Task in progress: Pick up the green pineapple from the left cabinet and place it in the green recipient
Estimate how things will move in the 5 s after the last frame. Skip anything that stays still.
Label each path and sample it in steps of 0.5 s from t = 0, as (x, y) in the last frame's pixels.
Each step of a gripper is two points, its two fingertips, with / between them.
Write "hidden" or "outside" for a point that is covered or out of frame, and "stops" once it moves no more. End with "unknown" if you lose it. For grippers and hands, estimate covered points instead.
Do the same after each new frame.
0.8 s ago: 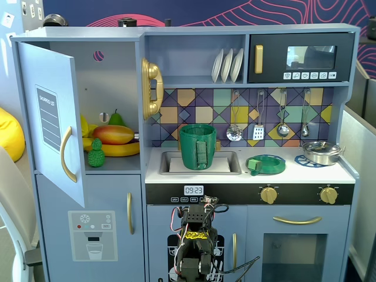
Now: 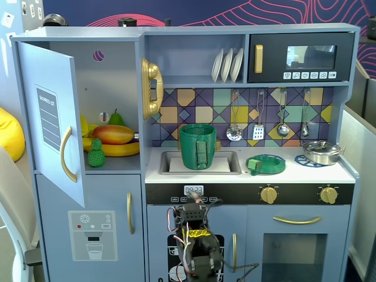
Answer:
green toy pineapple: (96, 154) (96, 154) (96, 154) (96, 154) (96, 154) (96, 154) (96, 154) (96, 154) (101, 153) (100, 159) (121, 157)
gripper: (189, 239)/(189, 240) (139, 177)/(140, 187) (128, 162)/(131, 175) (116, 151)/(119, 166) (110, 147)/(112, 164) (107, 147)/(109, 164) (104, 144)/(107, 162) (101, 144)/(104, 161) (100, 143)/(101, 151) (95, 148)/(97, 153) (115, 146)/(117, 150)

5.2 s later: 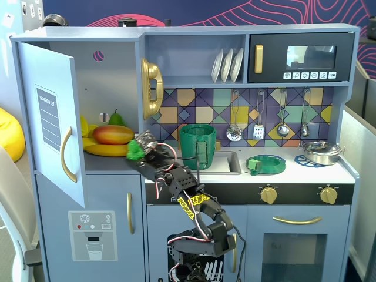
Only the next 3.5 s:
gripper: (134, 142)/(137, 146) (184, 120)/(185, 125) (194, 105)/(195, 110) (199, 105)/(199, 117) (198, 110)/(198, 124) (201, 162)/(201, 176) (203, 207)/(203, 220) (201, 247)/(199, 260)

